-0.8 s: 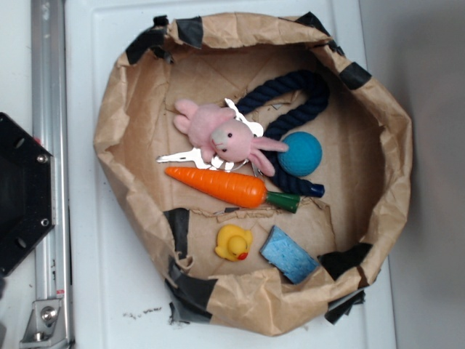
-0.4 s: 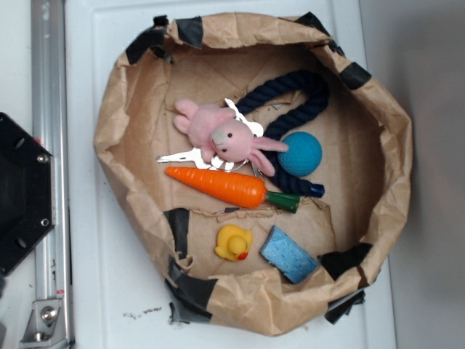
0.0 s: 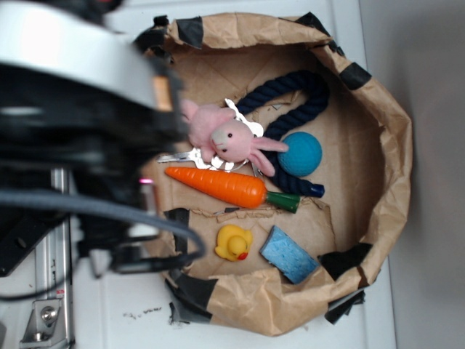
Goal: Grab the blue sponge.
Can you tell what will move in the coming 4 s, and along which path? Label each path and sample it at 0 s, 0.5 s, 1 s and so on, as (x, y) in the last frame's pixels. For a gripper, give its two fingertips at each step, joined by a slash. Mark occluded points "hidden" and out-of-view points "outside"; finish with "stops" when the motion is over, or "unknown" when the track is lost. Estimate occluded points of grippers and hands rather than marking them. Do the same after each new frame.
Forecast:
blue sponge: (289, 254) (289, 254) (289, 254) (289, 254) hidden hidden hidden hidden (296, 160)
yellow rubber duck: (233, 243) (233, 243) (233, 243) (233, 243) hidden hidden hidden hidden (228, 224)
orange toy carrot: (232, 188) (232, 188) (232, 188) hidden hidden hidden (232, 188) (215, 184) (208, 178)
black robot gripper: (124, 149)/(116, 211) (212, 138)/(196, 195) (280, 155)/(256, 210) (310, 207)/(279, 261) (314, 222)/(279, 269) (313, 230)/(287, 270) (312, 238)/(294, 270) (304, 218)/(287, 251) (303, 164)/(286, 196)

